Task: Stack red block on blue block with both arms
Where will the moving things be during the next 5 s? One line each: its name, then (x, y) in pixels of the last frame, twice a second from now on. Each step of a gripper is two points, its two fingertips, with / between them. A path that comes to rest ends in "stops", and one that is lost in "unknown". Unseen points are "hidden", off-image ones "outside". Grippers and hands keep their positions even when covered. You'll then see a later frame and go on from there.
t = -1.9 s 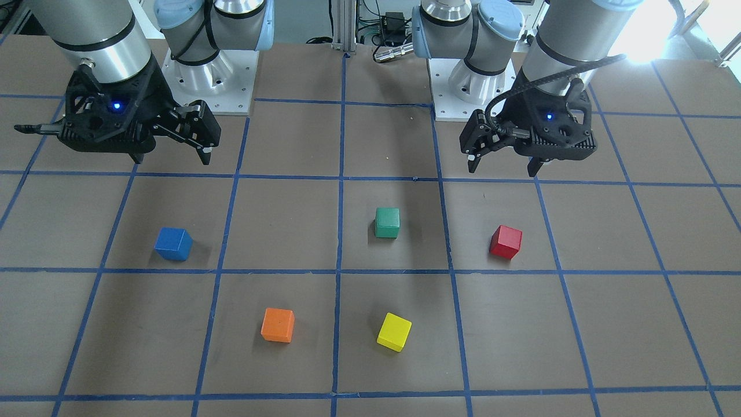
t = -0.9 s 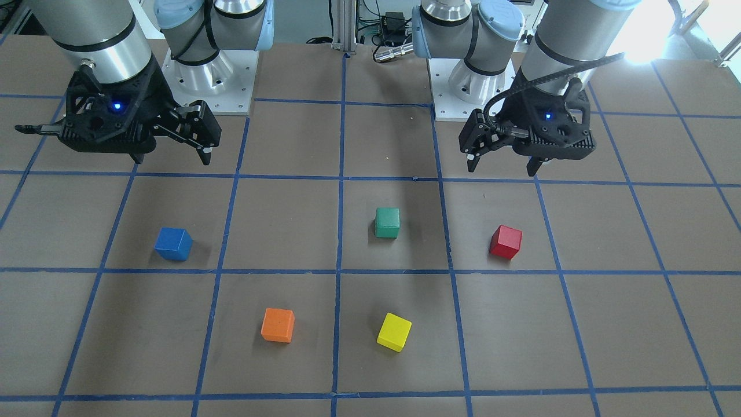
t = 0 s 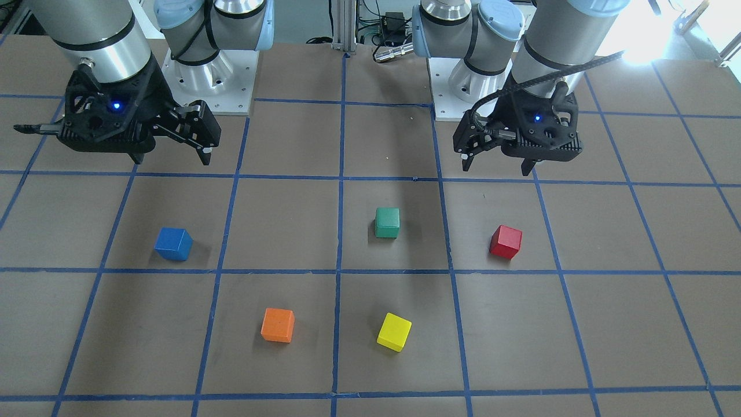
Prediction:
red block: (506, 242) (506, 242) (506, 242) (506, 242) (506, 242) (506, 242) (493, 246) (458, 249) (382, 243) (315, 239) (315, 240)
robot's left gripper: (520, 172)/(467, 168) (524, 184)/(473, 181) (545, 216)/(500, 211) (532, 232)/(491, 221) (527, 240)/(489, 228) (522, 246)/(494, 237) (521, 249)/(498, 242) (472, 250)/(446, 245) (372, 241)/(346, 237) (332, 238)/(307, 235) (332, 240)/(304, 237)

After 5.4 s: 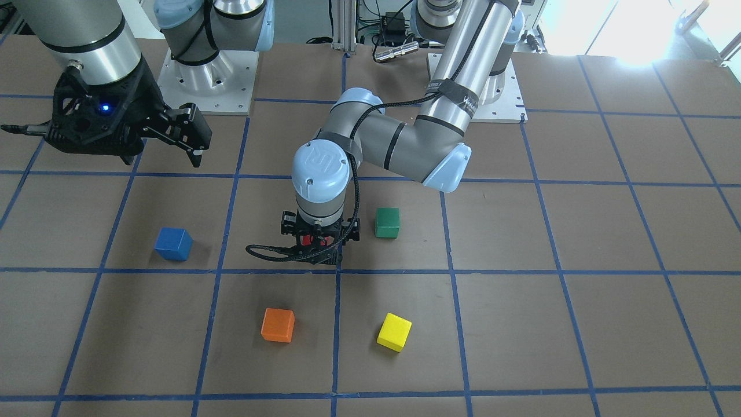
red block: (315, 241) (315, 241) (315, 241) (315, 241) (315, 241) (315, 241) (315, 241) (315, 241) (315, 241) (312, 241) (290, 239)
robot's left gripper: (344, 242)/(302, 238) (402, 259)/(357, 260) (479, 245)/(429, 247) (514, 201)/(461, 201) (514, 174)/(460, 173) (512, 169)/(459, 167) (511, 166)/(459, 164) stops
robot's right gripper: (197, 162)/(135, 160) (210, 163)/(151, 160) (269, 180)/(218, 176) (300, 213)/(255, 209) (315, 229)/(272, 225) (322, 235)/(280, 229) (339, 235)/(299, 228) (339, 234)/(300, 228) (338, 233)/(299, 231) (337, 234)/(301, 233) (325, 238)/(301, 237)

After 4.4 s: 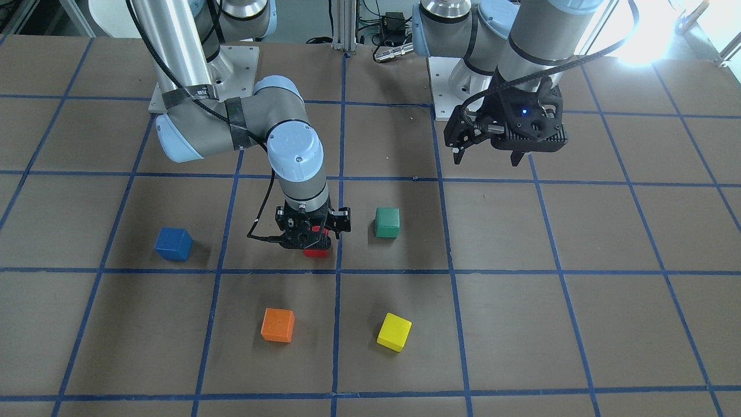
red block: (315, 241) (292, 239) (270, 238) (246, 236) (205, 237) (169, 237) (164, 233) stops
robot's left gripper: (510, 163)/(458, 161) (508, 162)/(457, 160) (511, 161)/(460, 160) (516, 178)/(463, 177) (517, 190)/(463, 188) (514, 193)/(460, 192) stops
robot's right gripper: (338, 234)/(300, 233) (326, 238)/(302, 237) (311, 239)/(286, 237) (263, 231)/(236, 229) (217, 235)/(190, 233) (185, 234)/(158, 230) (172, 231)/(146, 226) (176, 228)/(151, 223) (177, 228)/(152, 223) (178, 228)/(153, 224) (178, 229)/(145, 223)

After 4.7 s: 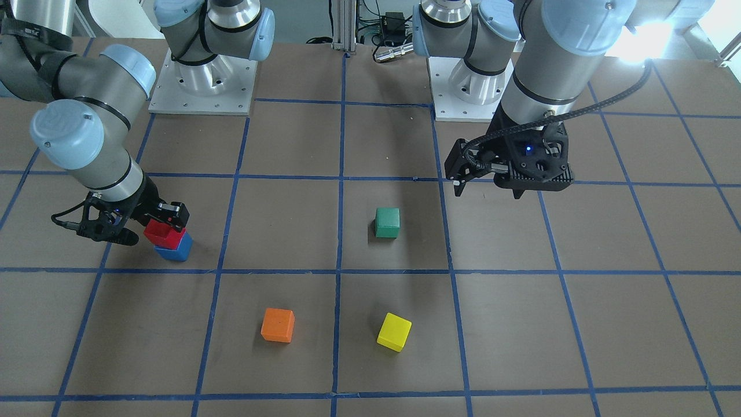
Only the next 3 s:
robot's left gripper: (512, 195)/(459, 193) (513, 194)/(459, 192) (518, 187)/(463, 185) (519, 181)/(464, 179) (510, 181)/(455, 177) (509, 178)/(453, 174) (510, 173)/(454, 170)
robot's right gripper: (180, 228)/(150, 223) (168, 233)/(131, 226) (149, 219)/(102, 211) (177, 185)/(122, 177) (195, 191)/(139, 186) (192, 182)/(135, 178) (203, 171)/(145, 168)

